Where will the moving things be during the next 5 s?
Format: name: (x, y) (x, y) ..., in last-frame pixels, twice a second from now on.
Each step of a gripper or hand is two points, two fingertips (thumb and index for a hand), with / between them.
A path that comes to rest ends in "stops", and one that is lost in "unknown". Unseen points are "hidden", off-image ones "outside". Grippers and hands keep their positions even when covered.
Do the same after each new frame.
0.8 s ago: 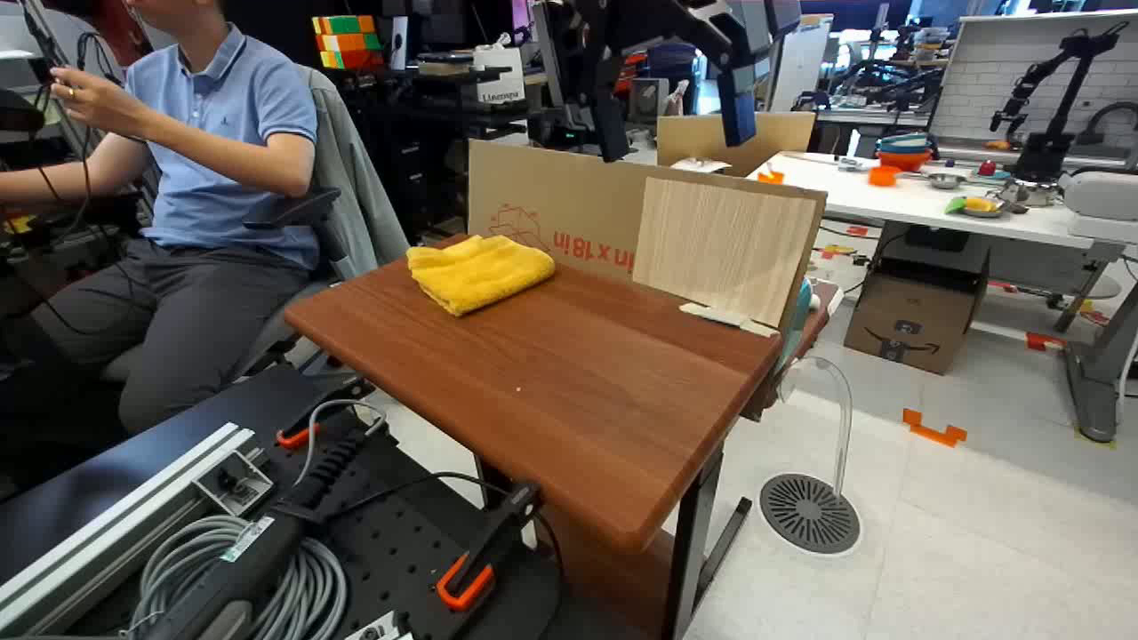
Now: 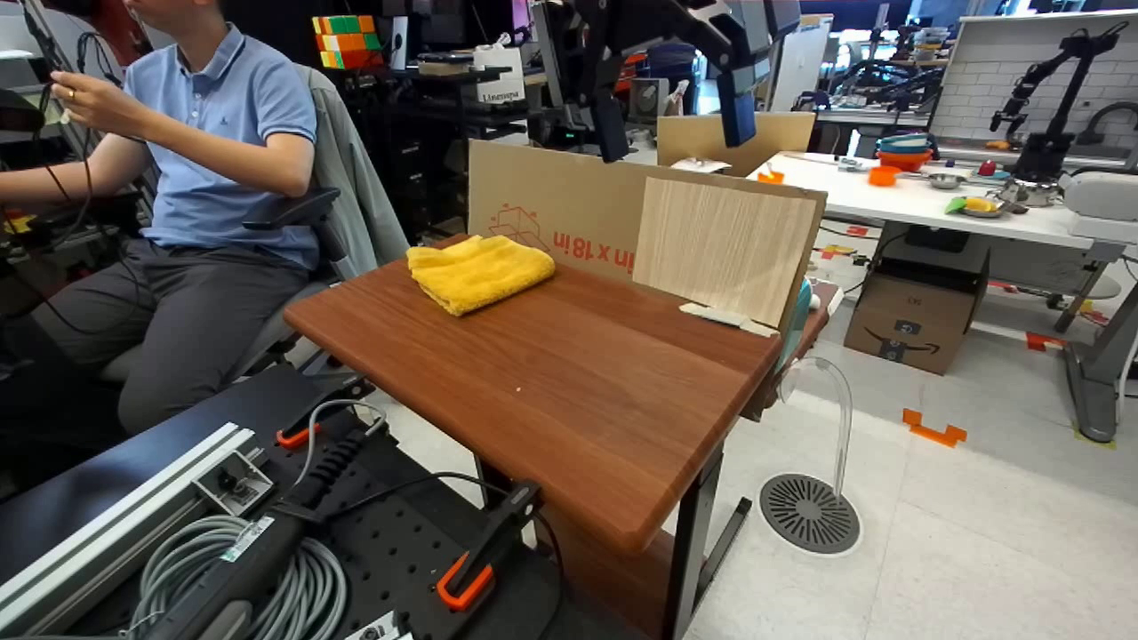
folded yellow towel: (480, 274) (480, 274) (480, 274) (480, 274) (480, 274) (480, 274) (481, 274) (484, 280) (498, 311) (535, 363) (569, 387)
gripper: (742, 141)/(625, 158) (698, 152)/(600, 153) (520, 193)/(478, 173) (479, 241)/(450, 225) (482, 252)/(456, 236) (447, 255)/(431, 225) (466, 263)/(457, 232) (480, 288)/(478, 261) (494, 319)/(493, 296) (519, 387)/(523, 356) (586, 404)/(597, 361)

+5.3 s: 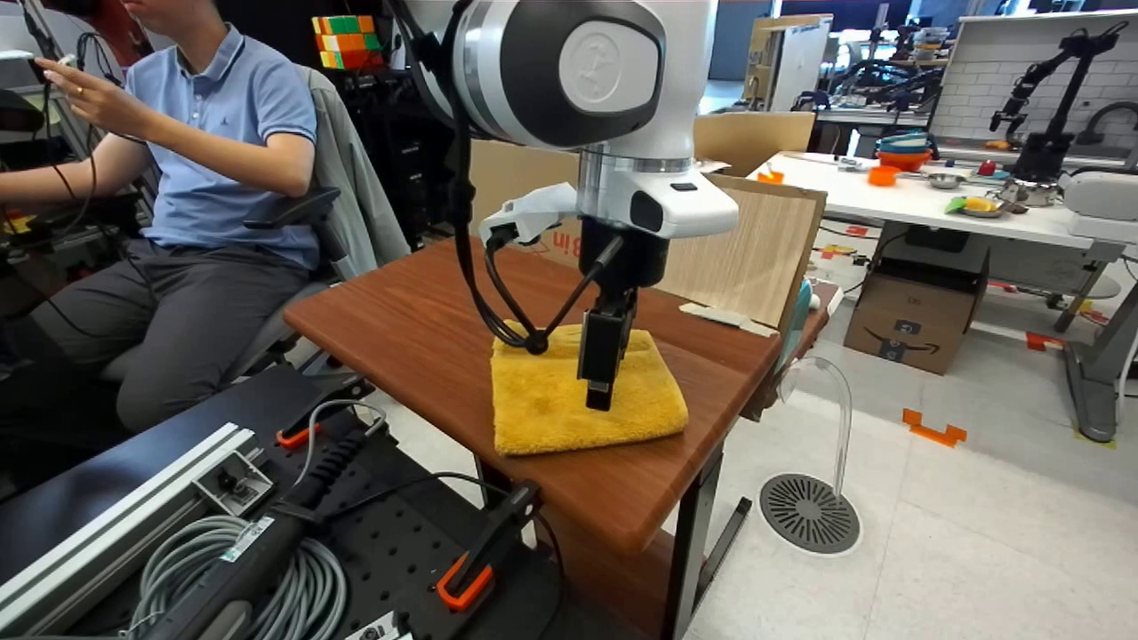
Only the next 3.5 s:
folded yellow towel: (585, 391) (586, 388) (591, 384) (590, 379) (567, 369) (512, 340) (462, 324) (446, 306)
human hand on the right: (59, 66)/(36, 60) (66, 65)/(53, 66) (65, 64)/(51, 65) (70, 66)/(58, 67) (83, 71)/(73, 76) (101, 78)/(87, 92) (99, 82)/(81, 92) (93, 85)/(76, 98)
gripper: (599, 407)/(613, 361) (591, 420)/(604, 370) (606, 403)/(620, 351) (585, 368)/(603, 325) (575, 366)/(593, 326) (511, 335)/(523, 300) (460, 327)/(463, 295) (449, 289)/(449, 259)

